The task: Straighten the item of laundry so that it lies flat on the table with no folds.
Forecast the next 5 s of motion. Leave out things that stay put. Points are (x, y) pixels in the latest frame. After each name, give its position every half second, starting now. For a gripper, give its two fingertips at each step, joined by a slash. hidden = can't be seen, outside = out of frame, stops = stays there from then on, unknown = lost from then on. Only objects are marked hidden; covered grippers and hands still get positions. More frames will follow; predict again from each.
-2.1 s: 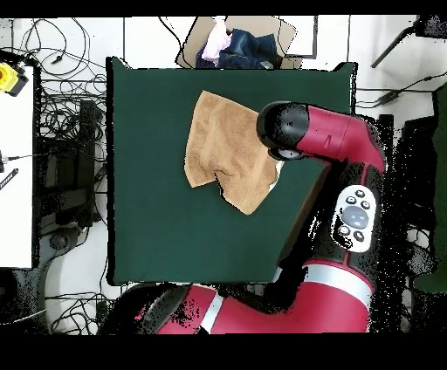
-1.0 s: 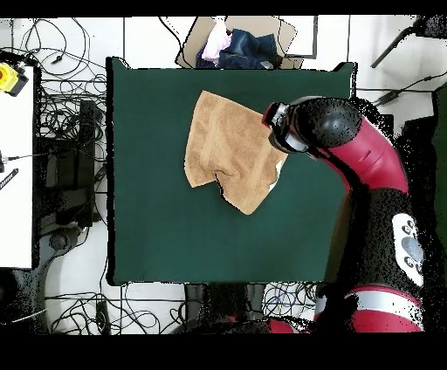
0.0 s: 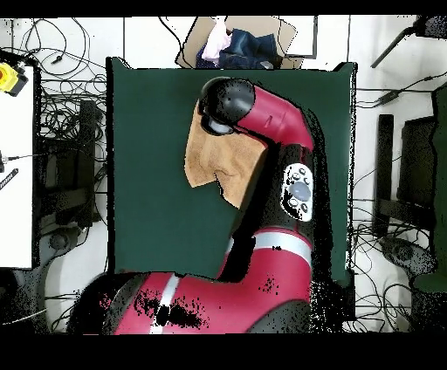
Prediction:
gripper: (213, 112)/(226, 116) (215, 124)/(228, 128) (223, 141)/(235, 145) (219, 173)/(232, 177) (219, 175)/(232, 177) (221, 150)/(233, 152) (214, 135)/(226, 139) (208, 135)/(220, 139) (202, 141)/(214, 145) (199, 137)/(211, 141) (197, 137)/(210, 140)

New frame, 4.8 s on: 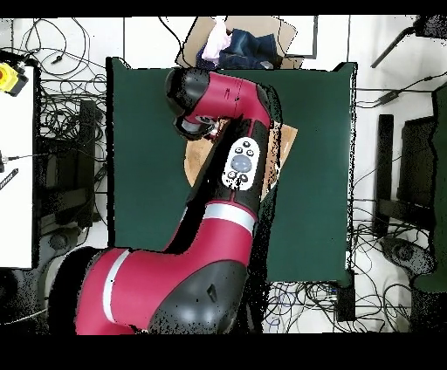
gripper: (198, 136)/(210, 140) (196, 142)/(208, 145) (199, 151)/(211, 154) (202, 155)/(213, 158) (204, 155)/(216, 158) (207, 156)/(218, 160) (208, 155)/(219, 159) (210, 154)/(218, 157) (214, 154)/(214, 154) (214, 155)/(214, 155) (209, 153)/(220, 156)

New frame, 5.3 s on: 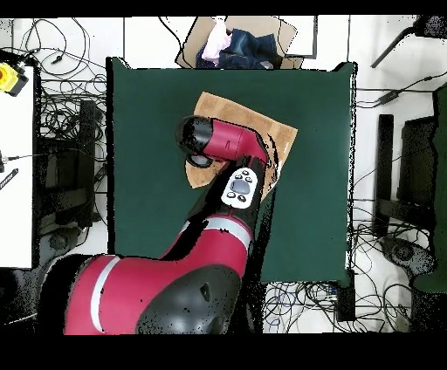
gripper: (211, 153)/(222, 156) (226, 151)/(237, 155) (221, 161)/(233, 166) (216, 172)/(227, 177) (216, 172)/(227, 176) (218, 172)/(226, 176) (224, 172)/(224, 172) (267, 167)/(267, 167) (364, 199)/(365, 199) (363, 201)/(376, 203) (346, 185)/(359, 187)

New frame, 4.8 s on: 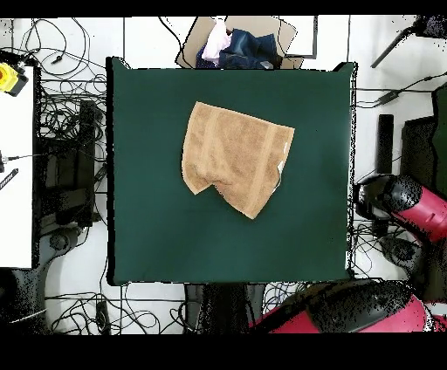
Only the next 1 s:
gripper: (356, 194)/(368, 196) (343, 182)/(356, 184) (342, 180)/(354, 181)

